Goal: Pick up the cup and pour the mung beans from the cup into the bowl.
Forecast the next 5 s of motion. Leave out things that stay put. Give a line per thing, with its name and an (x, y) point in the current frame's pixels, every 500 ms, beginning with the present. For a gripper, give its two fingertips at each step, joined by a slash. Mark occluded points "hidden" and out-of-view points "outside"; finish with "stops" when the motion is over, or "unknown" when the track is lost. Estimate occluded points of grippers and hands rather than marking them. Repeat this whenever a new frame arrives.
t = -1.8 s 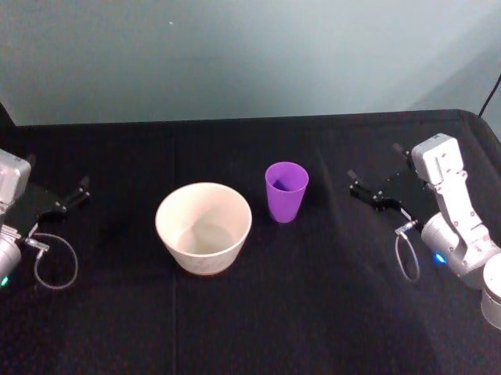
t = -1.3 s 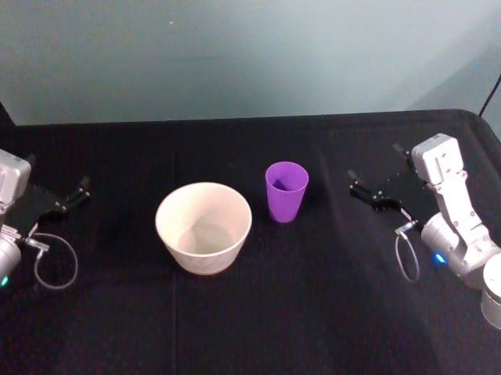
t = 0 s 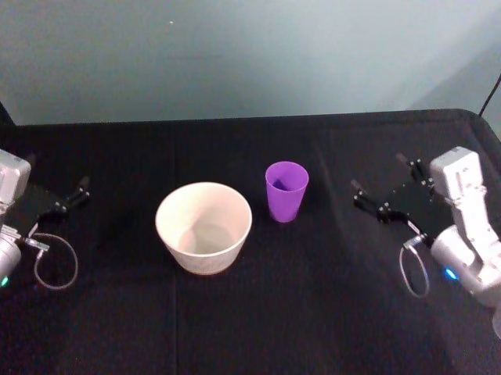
robot's right gripper: (354, 186)/(396, 160) (346, 222)/(382, 194) (317, 227)/(350, 198) (293, 224)/(324, 195) (286, 215)/(317, 187) (278, 209)/(309, 182) (270, 202)/(302, 175) (268, 198)/(301, 171) (269, 199)/(301, 172) (266, 200)/(299, 174) (269, 197)/(295, 176)

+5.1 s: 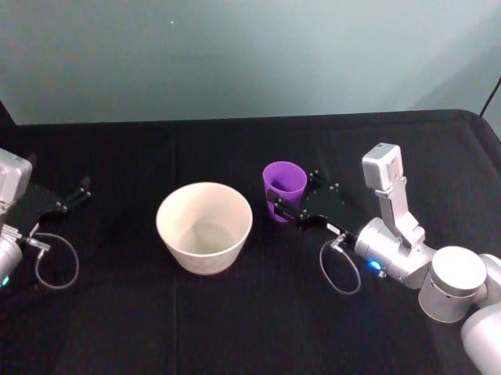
purple plastic cup: (284, 191) (287, 186) (299, 162) (307, 139) (312, 131) stops
robot's right gripper: (270, 196)/(295, 176) (273, 192)/(297, 172) (284, 169)/(309, 147) (291, 145)/(317, 123) (297, 136)/(323, 114) stops

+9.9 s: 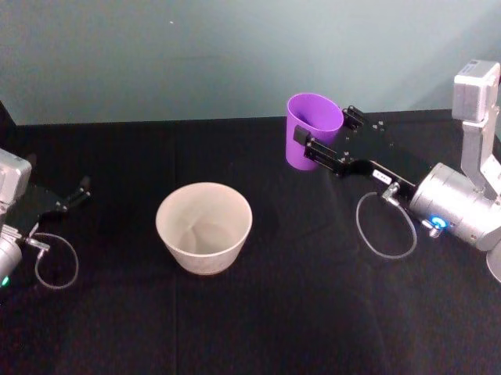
purple plastic cup: (312, 130) (312, 130) (310, 129) (300, 131) (287, 141) (275, 156) (266, 167) (261, 167) (256, 166) (251, 164) (247, 158)
green mung beans: hidden hidden hidden hidden (288, 156) (283, 161) (274, 168) (269, 170) (262, 171) (255, 170) (247, 167)
robot's right gripper: (297, 136)/(323, 113) (297, 136)/(323, 113) (297, 136)/(323, 113) (285, 137)/(311, 115) (272, 152)/(296, 125) (266, 172)/(283, 136) (261, 185)/(270, 149) (258, 186)/(261, 152) (251, 187)/(251, 155) (246, 185)/(243, 154) (244, 178)/(239, 149)

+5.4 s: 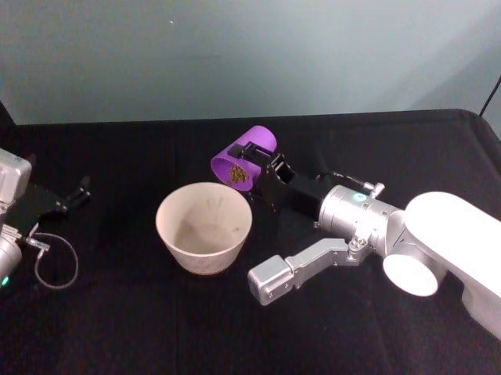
purple plastic cup: (243, 158) (243, 157) (243, 157) (243, 157) (243, 156) (242, 155) (242, 153) (250, 148) (282, 139) (287, 156) (286, 178)
green mung beans: (241, 171) (236, 180) (230, 190) (214, 216) (206, 229) (205, 235) stops
robot's right gripper: (241, 179)/(234, 152) (242, 179)/(234, 153) (241, 178)/(233, 153) (241, 178)/(231, 154) (242, 176)/(232, 154) (241, 176)/(229, 156) (239, 175)/(226, 158) (246, 167)/(241, 141) (273, 151)/(293, 116) (280, 176)/(302, 152) (274, 187)/(295, 163)

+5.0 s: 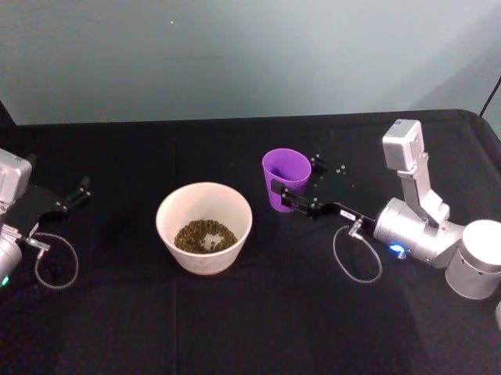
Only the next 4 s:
purple plastic cup: (286, 178) (287, 188) (286, 195) (285, 201) (287, 205) stops
robot's right gripper: (274, 187)/(295, 163) (276, 196)/(297, 175) (275, 199)/(296, 179) (272, 207)/(293, 186) (270, 210)/(296, 182) (270, 208)/(298, 179) (277, 180)/(307, 152) (345, 120)/(393, 97) (391, 95)/(447, 78)

